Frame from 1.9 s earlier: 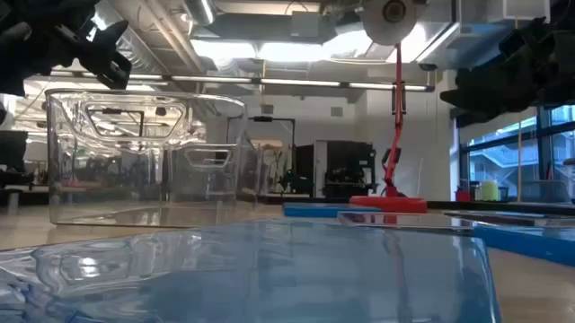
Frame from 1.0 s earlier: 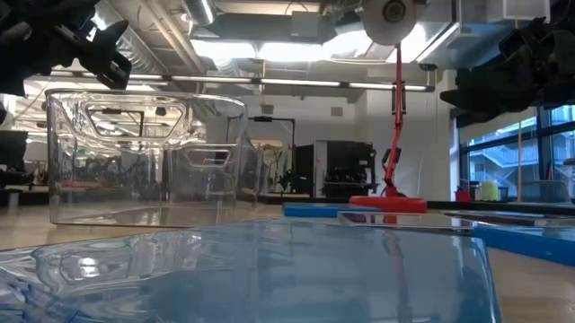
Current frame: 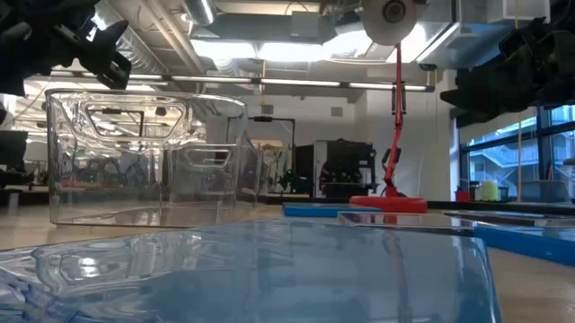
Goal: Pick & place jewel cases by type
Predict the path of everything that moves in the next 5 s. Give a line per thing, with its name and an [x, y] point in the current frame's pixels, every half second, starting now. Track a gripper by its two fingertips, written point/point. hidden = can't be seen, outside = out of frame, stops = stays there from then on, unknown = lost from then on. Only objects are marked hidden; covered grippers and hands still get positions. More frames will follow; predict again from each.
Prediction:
robot's left gripper: [126, 23]/outside [126, 23]/outside [126, 23]/outside [151, 17]/outside [153, 22]/[143, 1] [149, 10]/outside [149, 10]/outside [153, 19]/outside [184, 2]/outside outside outside
robot's right gripper: [452, 85]/[439, 99] [452, 85]/[439, 99] [444, 69]/[437, 99] [450, 57]/[441, 91] [455, 50]/[444, 85] [439, 31]/[436, 64] [414, 75]/[421, 99] [413, 84]/[422, 109] [408, 82]/[416, 106] stops

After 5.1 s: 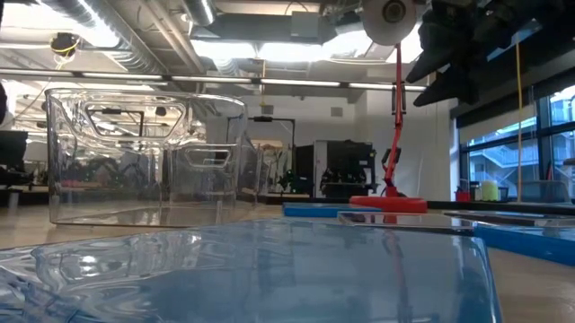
robot's left gripper: outside [376, 24]/[385, 7] [408, 124]/[419, 117] [419, 108]/[431, 100] [440, 158]/[446, 156] [432, 203]/[432, 203] [411, 222]/[412, 222] [410, 220]/[411, 220] [404, 235]/[407, 235] [403, 245]/[406, 245] [404, 246]/[405, 246]
robot's right gripper: [407, 85]/[414, 106] [411, 93]/[417, 115] [424, 134]/[428, 150] [450, 145]/[452, 159] [444, 142]/[445, 158] [427, 179]/[428, 191] [412, 187]/[414, 199] [411, 183]/[410, 198] [412, 210]/[409, 225] [425, 197]/[420, 222] [437, 179]/[424, 207]

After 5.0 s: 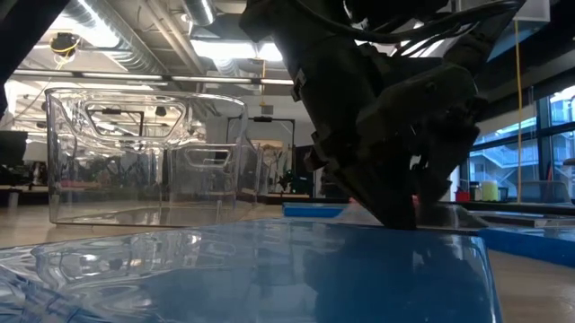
clear jewel case with disc: [409, 217] [407, 208] [410, 205] [417, 192] [428, 173] [432, 152] [442, 143] [466, 143] [476, 142] [480, 141] [488, 143]
blue plastic case: [540, 244] [541, 244] [545, 245] [550, 247] [554, 249] [555, 249] [558, 249] [565, 247] [570, 246] stops
robot's left gripper: [404, 246]/[405, 246] [404, 245]/[405, 245] [406, 248]/[406, 249] [391, 260]/[392, 260] [392, 261]/[392, 262] [392, 263]/[393, 263] [393, 264]/[393, 265] [393, 266]/[393, 266] [395, 253]/[395, 253] [395, 251]/[395, 252] [375, 231]/[375, 232]
robot's right gripper: [437, 179]/[424, 207] [433, 153]/[420, 184] [443, 145]/[421, 177] [504, 134]/[472, 175] [528, 69]/[480, 119] [524, 29]/[459, 80] [532, 31]/[452, 68] [536, 33]/[450, 58] [530, 37]/[446, 61] [521, 34]/[439, 57] [525, 36]/[441, 58]

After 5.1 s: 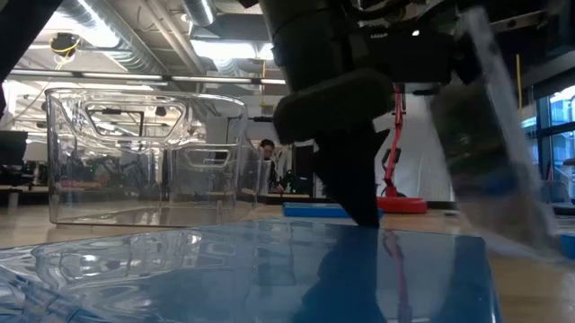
clear jewel case with disc: [490, 144] [458, 127] [468, 132] [482, 126] [510, 72] [503, 47] [502, 47] [502, 46] [503, 44] [505, 41] [513, 35]
glossy blue plastic case: [265, 276] [253, 275] stops
robot's left gripper: [379, 224]/[379, 224] [388, 212]/[388, 212] [376, 213]/[376, 213] [346, 219]/[346, 219] [347, 219]/[347, 219] [348, 220]/[348, 220] [348, 220]/[348, 221] [365, 219]/[366, 219] [378, 215]/[378, 215] [368, 216]/[368, 216] [367, 214]/[367, 214]
robot's right gripper: [533, 31]/[446, 54] [545, 27]/[453, 52] [541, 25]/[450, 49] [519, 29]/[435, 50] [508, 11]/[425, 33] [494, 31]/[418, 49] [482, 42]/[410, 57] [495, 47]/[419, 61] [493, 51]/[418, 63] [491, 53]/[417, 66] [517, 42]/[433, 59]

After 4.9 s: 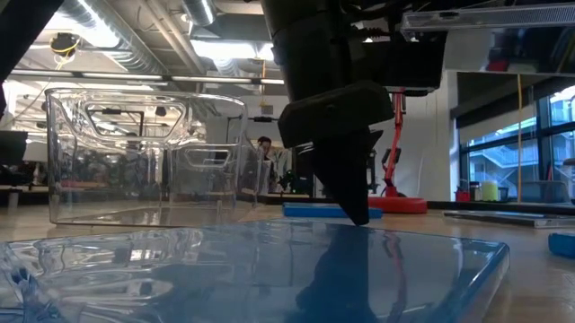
clear jewel case with disc: [510, 38] [526, 24] [530, 13] [521, 26] [514, 39] [511, 57] [512, 50] [512, 55] [503, 66] [494, 78] [486, 88]
robot's left gripper: [367, 214]/[367, 214] [402, 211]/[402, 211] [431, 199]/[431, 199] [397, 211]/[398, 211] [392, 227]/[392, 228] [378, 224]/[378, 224] [368, 202]/[368, 203] [351, 202]/[351, 202] [337, 203]/[337, 203] [318, 204]/[318, 204] [304, 205]/[304, 205]
robot's right gripper: [517, 42]/[433, 59] [525, 32]/[437, 53] outside/[436, 21] [511, 35]/[429, 59] [499, 67]/[424, 78] [490, 65]/[418, 59] [479, 57]/[412, 43] [473, 45]/[409, 29] [464, 48]/[404, 29] [459, 50]/[402, 30] [455, 64]/[398, 43]

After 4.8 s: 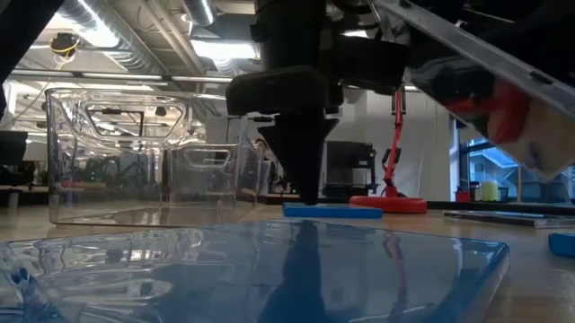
clear jewel case with disc: [490, 84] [481, 94] [472, 132] [467, 153] [458, 148] [459, 153] [462, 154] [464, 154] stops
robot's left gripper: [312, 204]/[312, 204] [301, 206]/[301, 206] [302, 205]/[302, 205] [307, 206]/[307, 206] [312, 206]/[312, 206] [323, 203]/[323, 203] [324, 203]/[324, 203] [332, 202]/[332, 202] [339, 202]/[339, 202] stops
robot's right gripper: [456, 51]/[400, 32] [449, 67]/[394, 47] [458, 67]/[398, 67] [484, 88]/[417, 98] [507, 129]/[441, 143] [530, 167]/[468, 182] [494, 163]/[453, 173] [509, 212]/[471, 204] [518, 207]/[487, 210] [438, 116]/[424, 122] [449, 106]/[418, 121]

